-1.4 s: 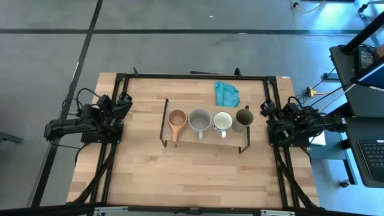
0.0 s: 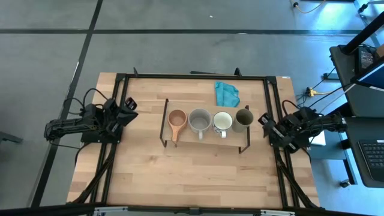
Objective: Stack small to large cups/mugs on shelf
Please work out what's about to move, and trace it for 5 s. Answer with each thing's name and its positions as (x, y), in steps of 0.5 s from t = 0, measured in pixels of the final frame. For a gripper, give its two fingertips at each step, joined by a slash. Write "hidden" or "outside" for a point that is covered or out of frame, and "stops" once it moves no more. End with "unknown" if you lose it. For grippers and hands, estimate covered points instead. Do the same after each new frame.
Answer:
robot's left gripper: (138, 114)/(138, 115) (141, 124)/(141, 125) (144, 126)/(143, 127) (144, 126)/(143, 127) (145, 126)/(144, 127) (145, 126)/(144, 127) (145, 126)/(144, 127) (148, 129)/(147, 130) stops
robot's right gripper: (273, 145)/(264, 136) (266, 148)/(257, 140) (262, 150)/(253, 142) (259, 152)/(251, 144) (258, 154)/(251, 147) (263, 159)/(255, 152) stops

